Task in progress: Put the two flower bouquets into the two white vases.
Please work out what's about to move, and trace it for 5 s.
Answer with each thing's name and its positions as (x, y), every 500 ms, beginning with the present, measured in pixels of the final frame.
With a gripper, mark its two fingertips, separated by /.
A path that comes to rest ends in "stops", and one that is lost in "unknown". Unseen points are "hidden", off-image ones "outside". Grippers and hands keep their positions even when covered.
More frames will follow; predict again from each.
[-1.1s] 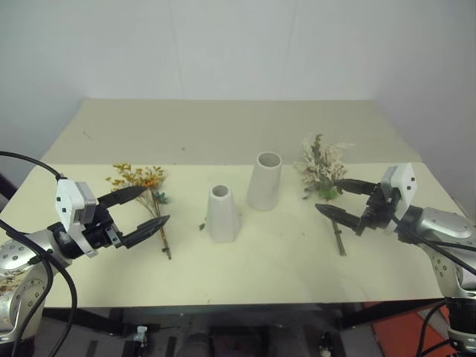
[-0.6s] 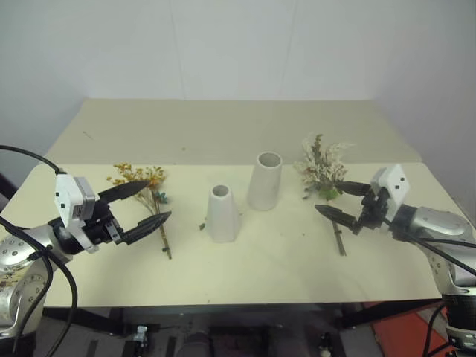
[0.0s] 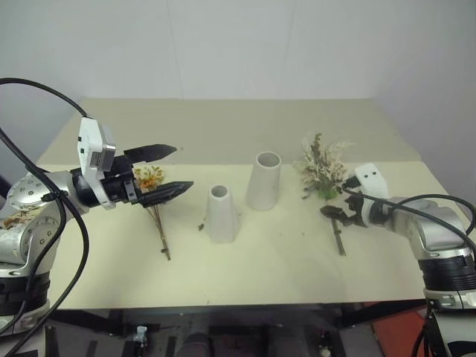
pink rose and cream bouquet: (326, 181) (314, 183) (345, 90) (311, 41) (278, 48) (265, 65) (260, 83) (249, 101) (251, 104) (253, 104) (257, 104)
yellow flower bouquet: (148, 199) (148, 199) (147, 200) (141, 202) (141, 202) (141, 202) (141, 202) (141, 202) (141, 202) (143, 201) (143, 181)
left gripper: (177, 149)/(194, 182) (177, 154)/(193, 187) (176, 149)/(192, 181) (178, 149)/(197, 177) (174, 152)/(193, 179) (173, 153)/(192, 180) (171, 152)/(190, 180) (170, 152)/(189, 180) (156, 161)/(178, 186) (141, 193)/(161, 209) (150, 208)/(158, 215)
right gripper: (337, 186)/(320, 210) (332, 193)/(326, 215) (331, 138)/(326, 140) (293, 88)/(287, 87) (263, 102)/(258, 103) (256, 125)/(250, 125) (261, 132)/(249, 136) (264, 133)/(243, 143) (276, 141)/(256, 160) (284, 153)/(275, 184) (276, 154)/(273, 190)

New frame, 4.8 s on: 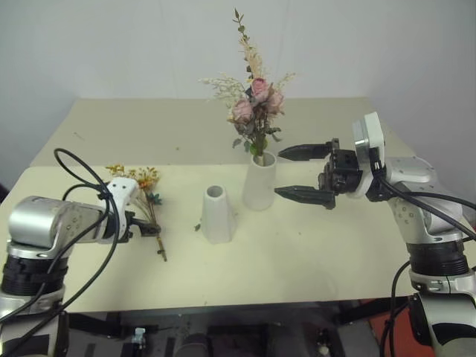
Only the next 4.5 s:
pink rose and cream bouquet: (256, 103) (258, 104) (261, 104) (263, 104) stops
yellow flower bouquet: (144, 201) (142, 151) (140, 100) (182, 65) (216, 67) (224, 80) (233, 93) (230, 109) (224, 156) (225, 156)
left gripper: (151, 222)/(161, 230) (149, 187)/(155, 192) (147, 152)/(149, 155) (190, 129)/(193, 133) (220, 132)/(223, 135) (225, 146)/(228, 149) (230, 160)/(233, 164) (225, 163)/(231, 172) (200, 166)/(217, 193) (158, 175)/(176, 202)
right gripper: (277, 154)/(274, 190) (275, 153)/(272, 190) (274, 152)/(270, 189) (278, 160)/(274, 196) (284, 167)/(281, 202) (285, 168)/(282, 204) (286, 169)/(284, 206) (285, 169)/(284, 206) (287, 169)/(285, 205) (295, 172)/(291, 206)

